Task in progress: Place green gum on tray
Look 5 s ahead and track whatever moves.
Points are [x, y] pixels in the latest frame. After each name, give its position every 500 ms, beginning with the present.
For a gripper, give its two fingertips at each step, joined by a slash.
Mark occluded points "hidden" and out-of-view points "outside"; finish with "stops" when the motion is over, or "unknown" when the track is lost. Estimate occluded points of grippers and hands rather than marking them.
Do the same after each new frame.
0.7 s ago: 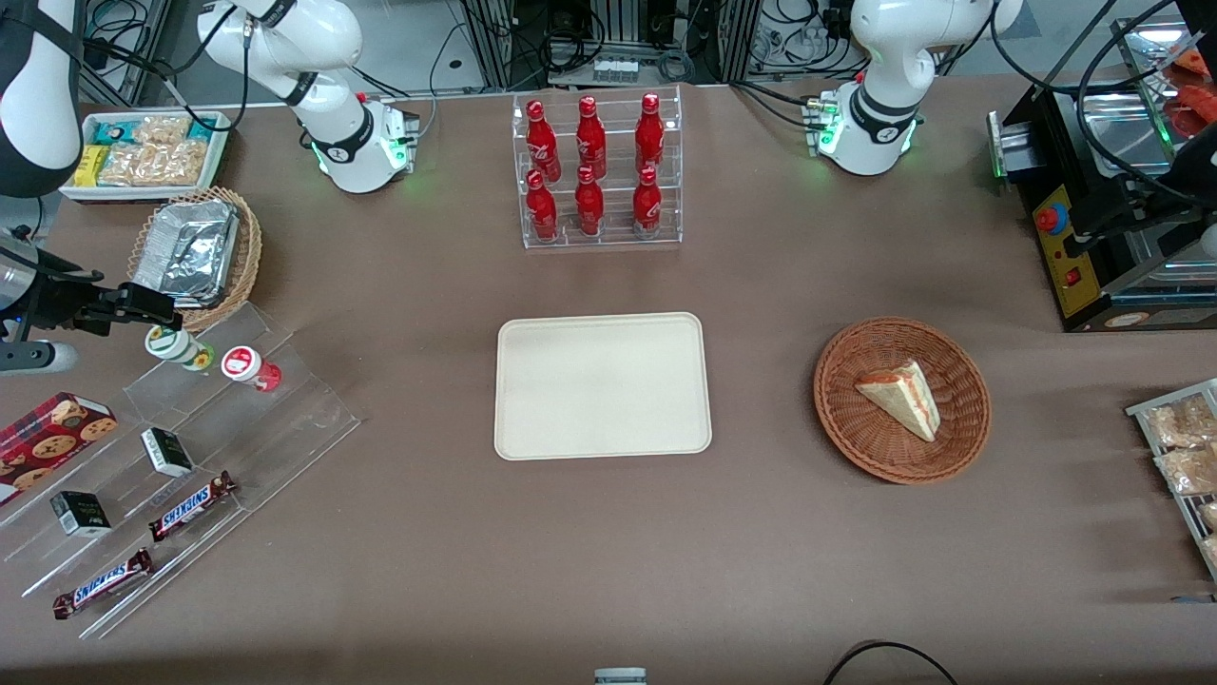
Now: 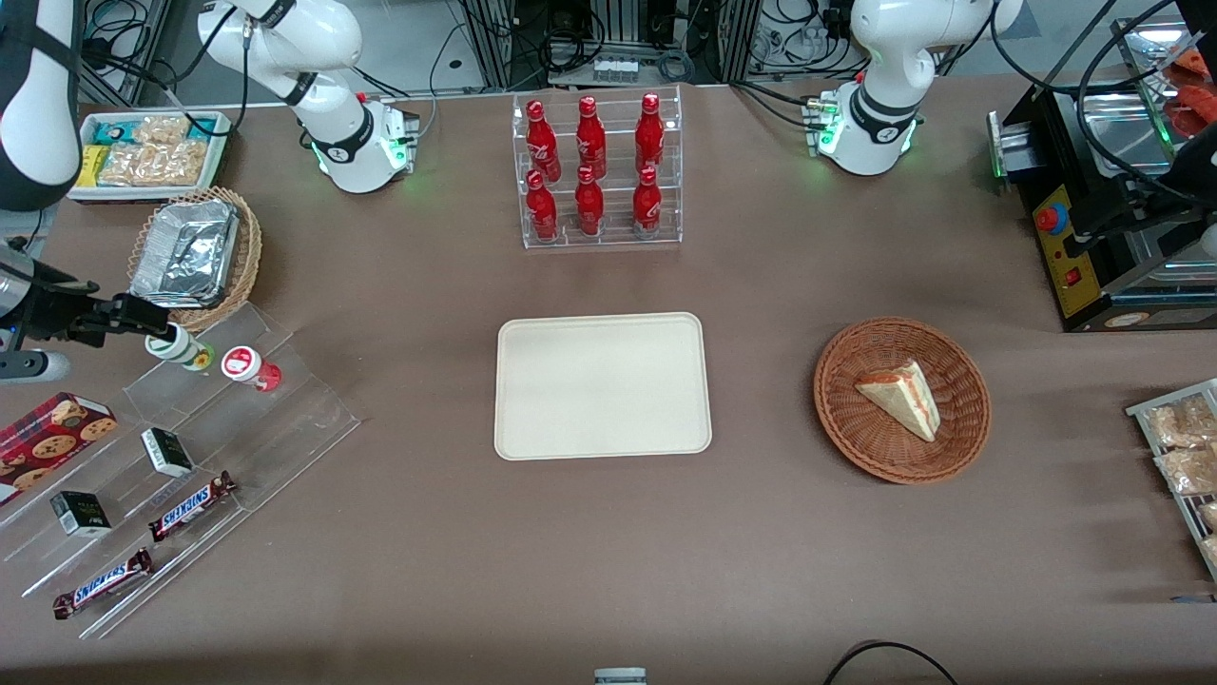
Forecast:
green and white gum bottle: [179, 348] [179, 348] [179, 348] [179, 348] [179, 348] [179, 348] [190, 344] [205, 338] [236, 331] [366, 318] hidden
gripper: [107, 340]/[173, 336] [100, 364]/[163, 347] [118, 361]/[179, 334] [129, 360]/[185, 328] [135, 359]/[190, 329] [146, 358]/[187, 336] [149, 357]/[184, 339] [131, 355]/[168, 334] [202, 339]/[241, 318] [337, 312]/[377, 297] [472, 326]/[509, 319]

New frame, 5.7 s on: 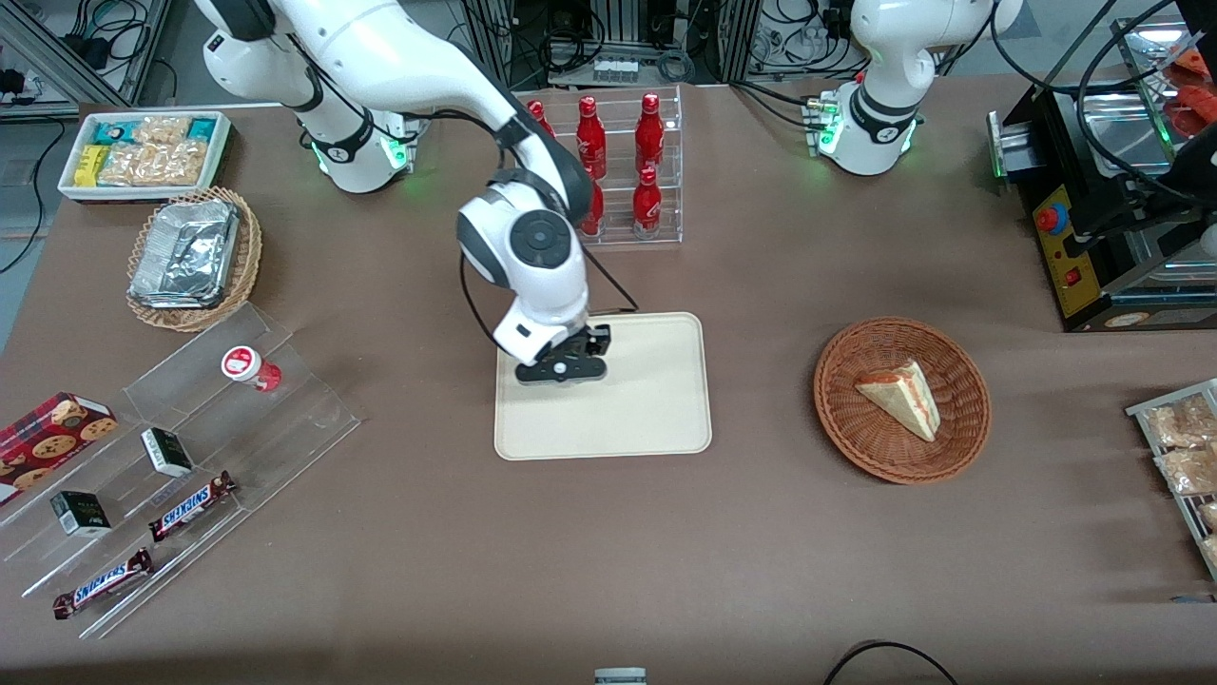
gripper: [554, 363]/[587, 360] [579, 365]/[611, 363] [585, 361]/[616, 360] [577, 363]/[621, 360] [550, 362]/[604, 362] [448, 329]/[510, 329] [290, 331]/[356, 329] [173, 334]/[238, 333] [125, 332]/[191, 330] [84, 311]/[151, 309] [92, 311]/[159, 307]

